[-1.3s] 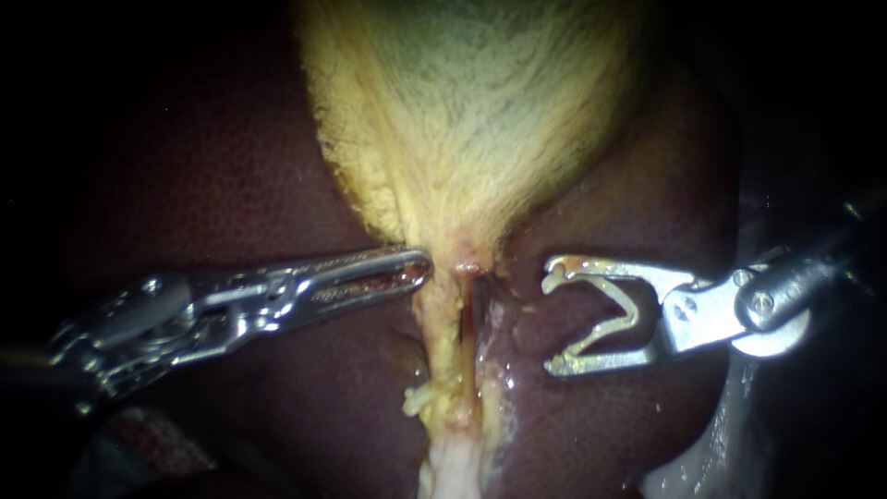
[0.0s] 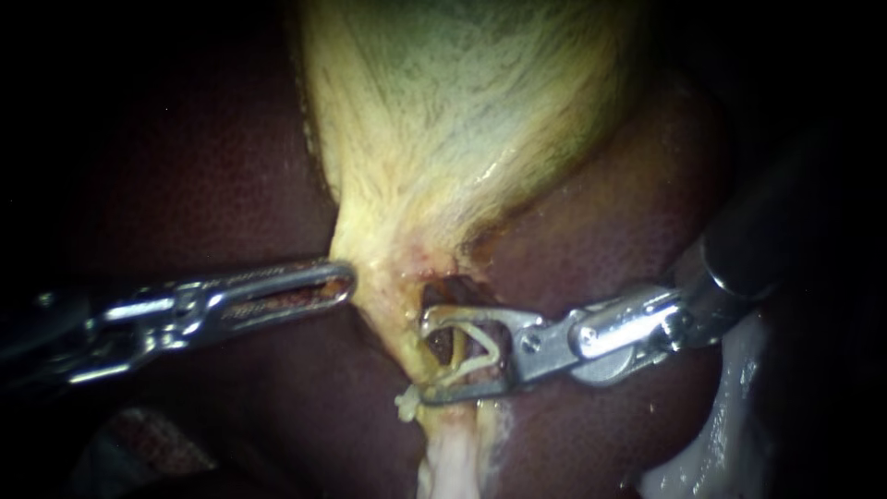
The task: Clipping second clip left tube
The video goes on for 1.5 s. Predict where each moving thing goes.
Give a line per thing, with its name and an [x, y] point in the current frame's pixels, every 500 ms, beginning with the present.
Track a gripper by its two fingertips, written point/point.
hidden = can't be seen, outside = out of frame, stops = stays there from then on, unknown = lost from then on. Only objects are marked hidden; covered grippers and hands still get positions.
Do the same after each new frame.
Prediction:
pale plastic surgical clip: [460, 353] [434, 380] [413, 400] [413, 396]
left gripper: [353, 276]/[351, 287] [364, 275]/[361, 287] [373, 274]/[370, 287] [374, 274]/[371, 287]
right gripper: [423, 316]/[420, 398] [394, 348]/[396, 424] [372, 377]/[377, 437] [373, 390]/[376, 406]

